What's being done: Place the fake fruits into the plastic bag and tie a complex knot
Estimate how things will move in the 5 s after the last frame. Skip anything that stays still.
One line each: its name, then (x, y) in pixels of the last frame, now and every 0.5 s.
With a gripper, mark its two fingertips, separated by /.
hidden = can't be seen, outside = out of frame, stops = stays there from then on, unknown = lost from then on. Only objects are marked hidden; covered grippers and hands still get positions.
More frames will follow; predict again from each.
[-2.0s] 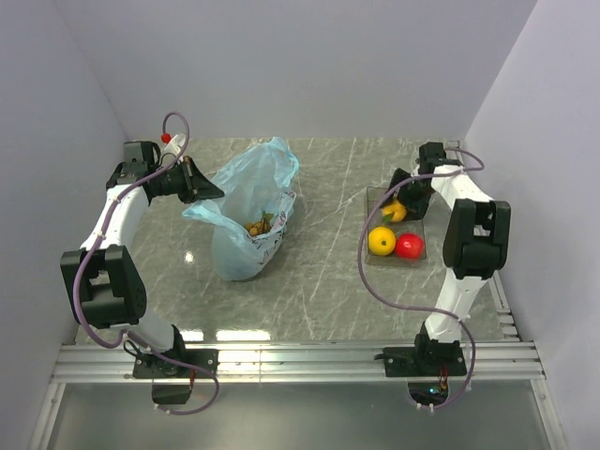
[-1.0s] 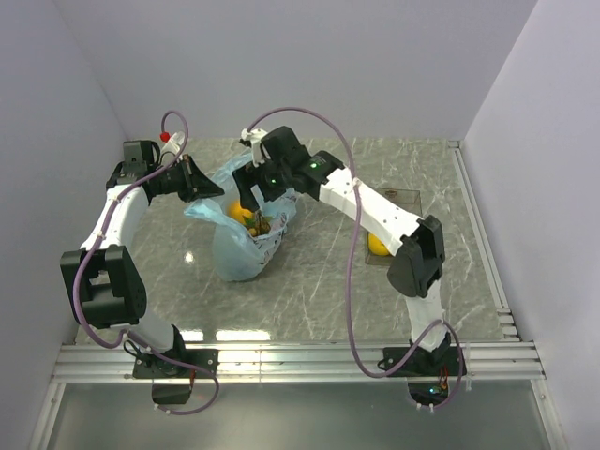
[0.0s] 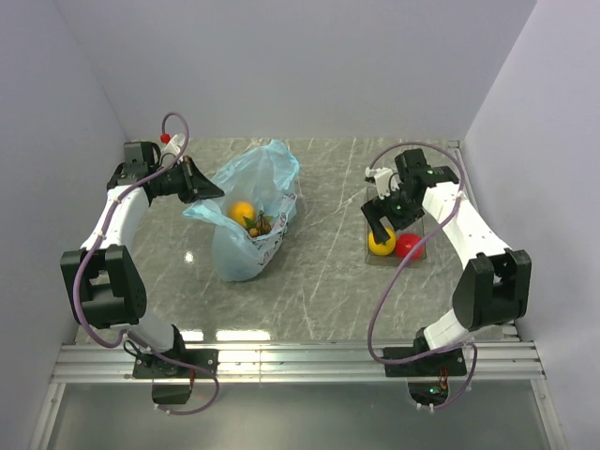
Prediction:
yellow round fruit: (382, 241) (383, 237) (384, 232) (329, 176) (264, 189) (276, 210) stops
red apple: (409, 247) (408, 247) (407, 247) (402, 247) hidden (404, 244) (405, 243) (405, 243) (406, 243) (341, 212) (266, 180)
robot's right gripper: (377, 242)/(400, 226) (375, 246)/(397, 231) (375, 250)/(395, 238) (333, 172)/(353, 154) (244, 197)/(264, 175) (284, 198)/(307, 174) (391, 240)/(416, 222) (397, 247)/(416, 227) (396, 253)/(412, 233) (362, 185)/(379, 165) (250, 192)/(262, 168)

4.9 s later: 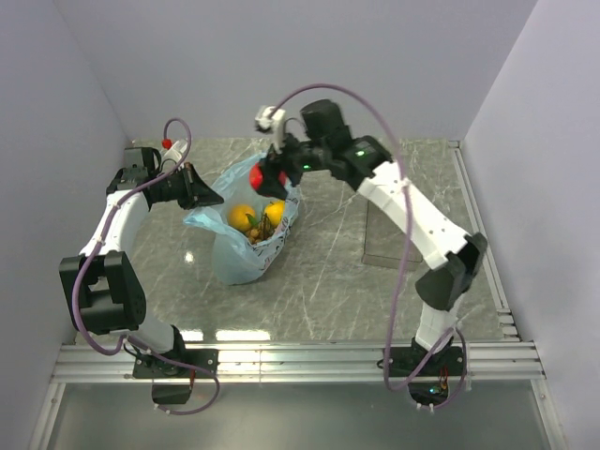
light blue printed plastic bag: (250, 215) (250, 215) (249, 214) (251, 212) (252, 211) (253, 203) (255, 197) (252, 196) (251, 195) (243, 186) (253, 217)
orange with green leaf: (241, 217) (241, 219) (241, 219) (242, 219) (245, 217) (250, 207) (255, 198) (255, 198) (255, 198) hidden hidden
yellow round fruit: (275, 212) (276, 212) (276, 212) (276, 212) (277, 213) (283, 216) (288, 219) (288, 219) (289, 219) hidden hidden
red apple: (267, 176) (262, 201) (261, 201) (260, 201) (261, 200) (271, 199) (278, 198) (278, 198) (278, 198) hidden hidden
brown longan bunch: (261, 231) (261, 231) (261, 231) (261, 231) (260, 230) (257, 224) (254, 219) (254, 219) (256, 218) hidden hidden
robot's left gripper: (223, 200)/(223, 200) (223, 199)/(223, 199) (223, 198)/(223, 198) (223, 196)/(224, 196) (229, 197)/(230, 197) (225, 147)/(233, 146) (177, 145)/(207, 150) (180, 197)/(208, 197) (194, 181)/(203, 179) (172, 129)/(175, 129) (186, 170)/(186, 170)
robot's right gripper: (258, 190)/(271, 164) (238, 195)/(255, 170) (296, 137)/(313, 126) (281, 161)/(294, 157) (276, 167)/(283, 166) (302, 165)/(302, 165) (310, 189)/(310, 189) (311, 188)/(311, 188) (311, 188)/(311, 188) (324, 153)/(324, 153) (326, 168)/(326, 168)

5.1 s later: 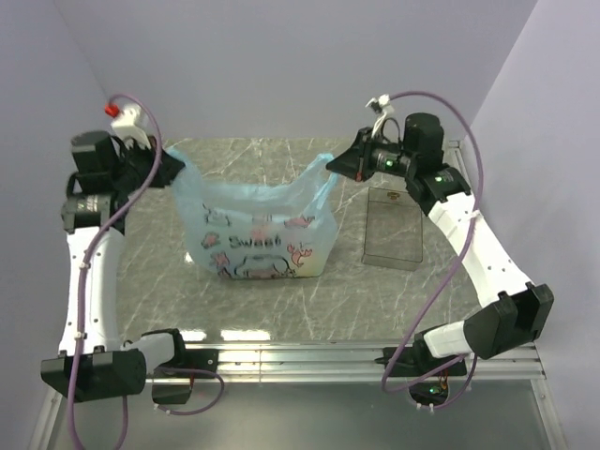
light blue printed plastic bag: (255, 221) (264, 197) (263, 218) (264, 222) (264, 223) (264, 223) (266, 224) (266, 224) (267, 224) stops
robot's left gripper: (183, 163)/(183, 163) (188, 148)/(188, 148) (186, 160)/(186, 160) (164, 141)/(190, 147) (256, 139)/(275, 161) (316, 164)/(327, 193) (334, 181)/(335, 183) (333, 185)/(333, 185) (337, 184)/(337, 184) (294, 167)/(303, 198) (286, 199)/(290, 228)
robot's right gripper: (328, 164)/(328, 164) (325, 142)/(325, 142) (332, 142)/(332, 142) (325, 159)/(325, 159) (323, 165)/(323, 165) (322, 165)/(322, 165) (317, 171)/(325, 159) (338, 200)/(353, 175) (313, 205)/(320, 183) (311, 198)/(311, 198) (313, 195)/(313, 195)

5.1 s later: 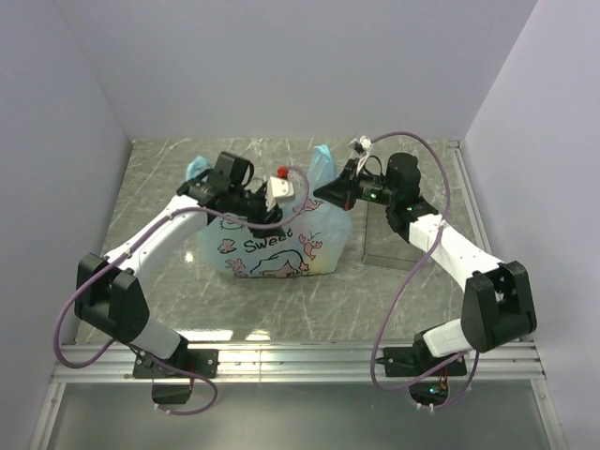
light blue printed plastic bag: (272, 224) (275, 238) (276, 240) (273, 236) (271, 235) (270, 235) (270, 235) (270, 236) stops
robot's left gripper: (282, 218)/(285, 234) (280, 240)/(280, 240) (282, 246)/(282, 246) (282, 206)/(293, 233) (231, 155)/(257, 178) (219, 157)/(243, 172) (237, 174)/(237, 174) (242, 178)/(242, 178) (245, 182)/(245, 182) (241, 177)/(241, 177) (236, 170)/(238, 170)
robot's right gripper: (314, 191)/(314, 191) (311, 209)/(311, 209) (310, 216)/(310, 216) (314, 211)/(314, 211) (312, 209)/(325, 209) (317, 193)/(338, 187) (265, 184)/(283, 169) (232, 187)/(247, 175) (219, 208)/(231, 198) (228, 231)/(232, 228) (238, 248)/(238, 248)

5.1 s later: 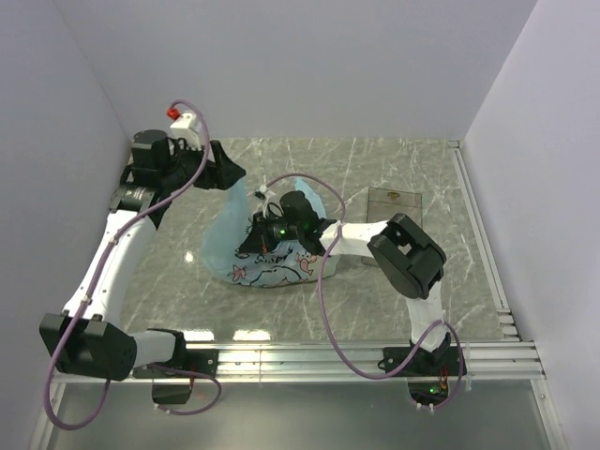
robot's left gripper: (220, 167)/(243, 170) (200, 209)/(221, 219) (218, 222)/(234, 239) (236, 223)/(236, 223) (236, 223)/(236, 223) (237, 223)/(237, 223) (247, 226)/(247, 226) (266, 245)/(266, 245) (269, 238)/(269, 238) (276, 231)/(276, 231) (246, 194)/(250, 202)
robot's right gripper: (240, 250)/(240, 250) (242, 252)/(242, 252) (238, 247)/(238, 247) (241, 251)/(248, 246) (294, 192)/(310, 185) (313, 217)/(329, 222) (304, 211)/(304, 211) (291, 224)/(291, 223) (289, 234)/(291, 221) (278, 231)/(280, 219) (277, 223)/(277, 223)

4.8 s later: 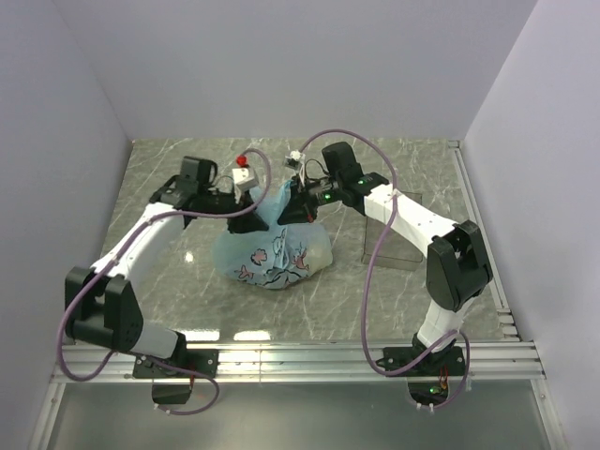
light blue printed plastic bag: (272, 241) (272, 241) (272, 241) (272, 241) (272, 239) (272, 238) (274, 240) (279, 238) stops
robot's left gripper: (267, 222)/(268, 227) (229, 172)/(239, 184) (241, 182)/(245, 185) (242, 190)/(249, 193) (243, 186)/(243, 186) (277, 229)/(277, 229) (282, 248)/(282, 248) (275, 233)/(275, 233) (286, 231)/(286, 231) (268, 226)/(273, 226) (260, 227)/(268, 228)

